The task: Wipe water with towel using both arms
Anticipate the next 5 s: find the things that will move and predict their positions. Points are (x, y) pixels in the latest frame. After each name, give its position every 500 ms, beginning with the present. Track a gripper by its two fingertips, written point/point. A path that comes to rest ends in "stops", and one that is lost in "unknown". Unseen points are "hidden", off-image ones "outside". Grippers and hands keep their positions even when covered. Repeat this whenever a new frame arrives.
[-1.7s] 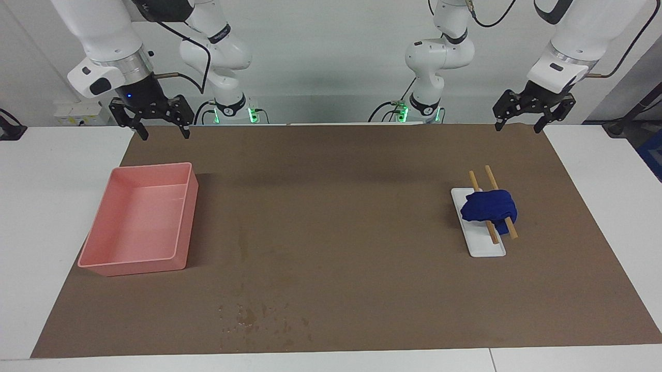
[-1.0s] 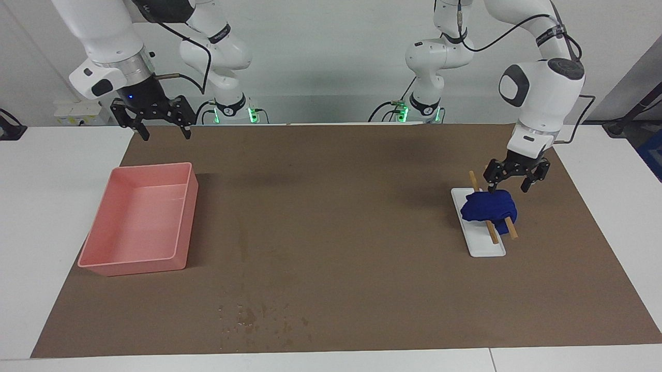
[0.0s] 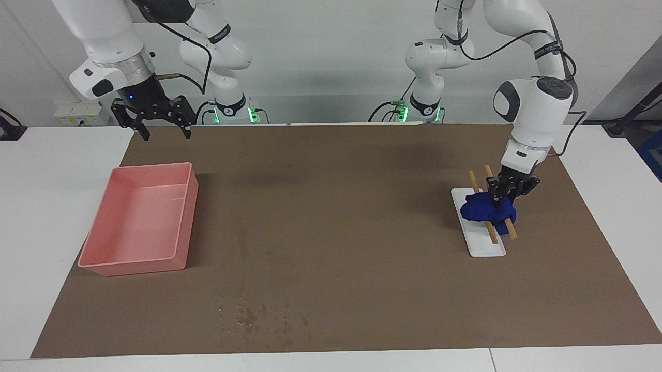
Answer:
blue towel: (489, 208) (491, 206) (473, 197) (403, 176) (352, 159) (333, 156) (323, 157) (321, 158) (320, 159) (319, 158) (315, 159)
robot's left gripper: (500, 205)/(509, 204) (506, 200)/(513, 199) (485, 187)/(487, 185) (413, 161)/(411, 157) (361, 146)/(359, 142) (344, 144)/(343, 140) (327, 142)/(325, 138) (321, 141)/(320, 137) stops
robot's right gripper: (149, 138)/(187, 136) (149, 138)/(187, 136) (149, 138)/(187, 136) (149, 138)/(187, 137) (191, 143)/(223, 144) (255, 153)/(270, 161) (307, 154)/(310, 171) (323, 158)/(325, 175) (327, 169)/(328, 173) (328, 171)/(328, 171) (319, 170)/(319, 170)

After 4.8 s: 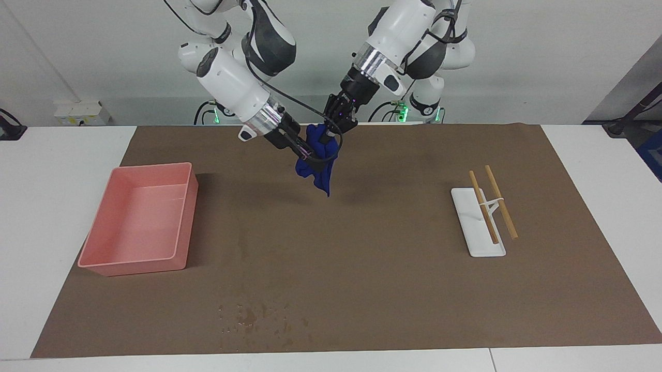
blue towel: (318, 157) (310, 162) (292, 194) (268, 207) (226, 223) (221, 229) (230, 239) (233, 241) (236, 246) (239, 252) (245, 258)
robot's left gripper: (323, 143)/(321, 139) (341, 151)/(333, 135) (406, 170)/(413, 158) (462, 167)/(489, 162) (486, 134)/(521, 135) stops
robot's right gripper: (323, 170)/(323, 170) (310, 172)/(310, 172) (284, 180)/(284, 180) (241, 202)/(241, 202) (203, 210)/(203, 210) (209, 217)/(209, 217) (227, 233)/(227, 233) (237, 234)/(237, 234) (241, 249)/(241, 249) (244, 269)/(244, 269) (250, 273)/(250, 273)

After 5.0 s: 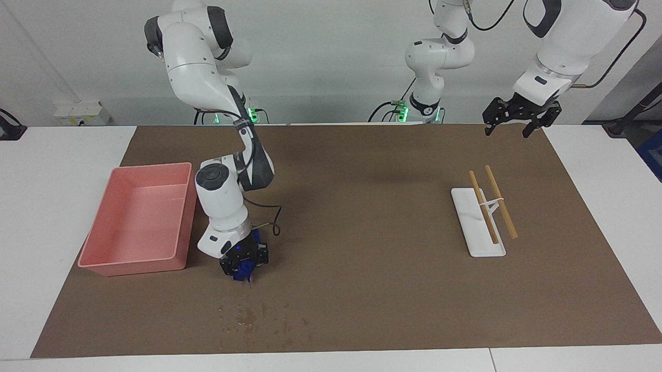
blue towel: (245, 258) (243, 256) (239, 239) (235, 224) (237, 216) (226, 206) (206, 170) (152, 157) (116, 138) (88, 134) (68, 134)
robot's right gripper: (250, 273)/(250, 273) (248, 271)/(248, 271) (239, 245)/(239, 245) (244, 225)/(244, 225) (248, 220)/(248, 220) (235, 188)/(235, 188) (184, 142)/(184, 142) (111, 118)/(111, 118) (67, 99)/(67, 99) (40, 81)/(40, 81) (42, 96)/(42, 96)

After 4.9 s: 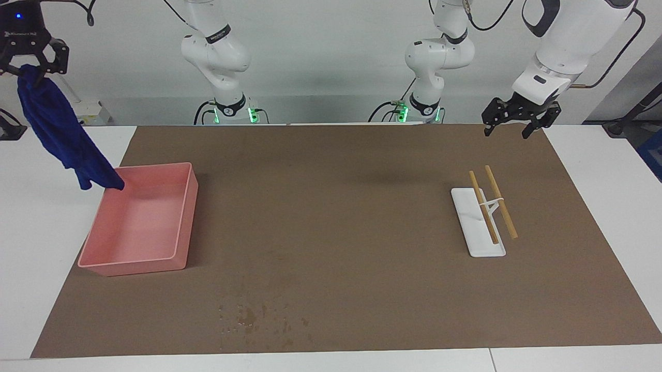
blue towel: (62, 131) (119, 161) (129, 182) (150, 211) (155, 217) stops
robot's right gripper: (37, 92)/(37, 92) (79, 117)/(79, 117) (103, 157)/(104, 157) (91, 161)/(125, 152) (108, 136)/(152, 126) (161, 119)/(200, 113) (180, 114)/(217, 111) (176, 124)/(213, 120) (176, 126)/(213, 122) (177, 127)/(215, 124) (165, 135)/(203, 134)

